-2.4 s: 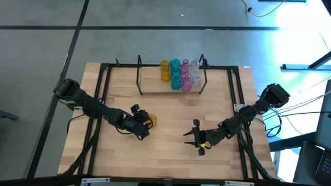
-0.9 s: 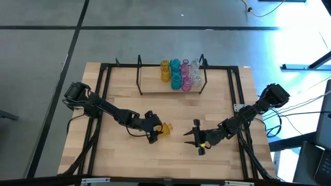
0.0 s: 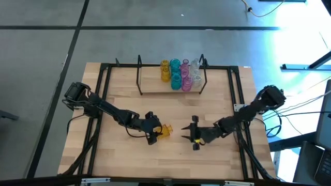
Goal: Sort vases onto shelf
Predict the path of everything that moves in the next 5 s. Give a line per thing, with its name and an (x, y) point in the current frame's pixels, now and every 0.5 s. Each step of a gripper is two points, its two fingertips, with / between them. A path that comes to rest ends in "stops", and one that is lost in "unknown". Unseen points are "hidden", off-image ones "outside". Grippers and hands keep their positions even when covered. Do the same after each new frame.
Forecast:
yellow glass vase: (163, 131) (163, 131) (163, 132) (164, 134) (167, 124) (168, 118) (167, 119) stops
robot's left gripper: (162, 126)/(163, 134) (162, 126)/(163, 134) (162, 127)/(163, 134) (159, 134)/(159, 142) (148, 124)/(149, 132) (148, 123)/(148, 132) (148, 122)/(149, 130) (153, 117)/(155, 127) (163, 113)/(165, 123) (167, 113)/(169, 122) (167, 115)/(169, 123)
robot's right gripper: (182, 136)/(182, 130) (173, 133)/(173, 127) (170, 133)/(169, 129) (171, 129)/(170, 129) (170, 116)/(170, 116) (171, 114)/(171, 114) (168, 122)/(167, 120) (176, 130)/(175, 124) (185, 135)/(186, 129) stops

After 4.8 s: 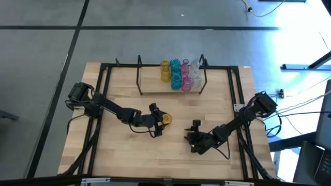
yellow glass vase: (166, 119) (166, 120) (165, 108) (164, 97) (163, 86) (163, 84) stops
robot's left gripper: (167, 114)/(169, 123) (167, 115)/(169, 122) (166, 103)/(168, 109) (163, 84)/(167, 90) (162, 79)/(166, 84) (163, 79)/(167, 83) stops

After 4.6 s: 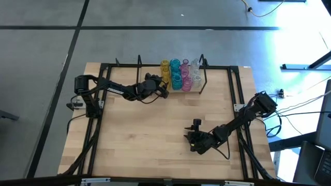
robot's left gripper: (164, 77)/(168, 82) (163, 76)/(169, 82) (161, 75)/(167, 83) (151, 97)/(152, 107) (146, 109)/(145, 119) (146, 109)/(145, 119) (146, 109)/(145, 119) (142, 104)/(141, 113) (135, 97)/(135, 106) (131, 96)/(131, 104) (131, 97)/(131, 106)
robot's right gripper: (184, 135)/(185, 128) (184, 134)/(185, 128) (184, 134)/(185, 128) (183, 135)/(183, 129) (181, 124)/(181, 123) (192, 113)/(192, 113) (202, 109)/(202, 109) (205, 108)/(205, 108) stops

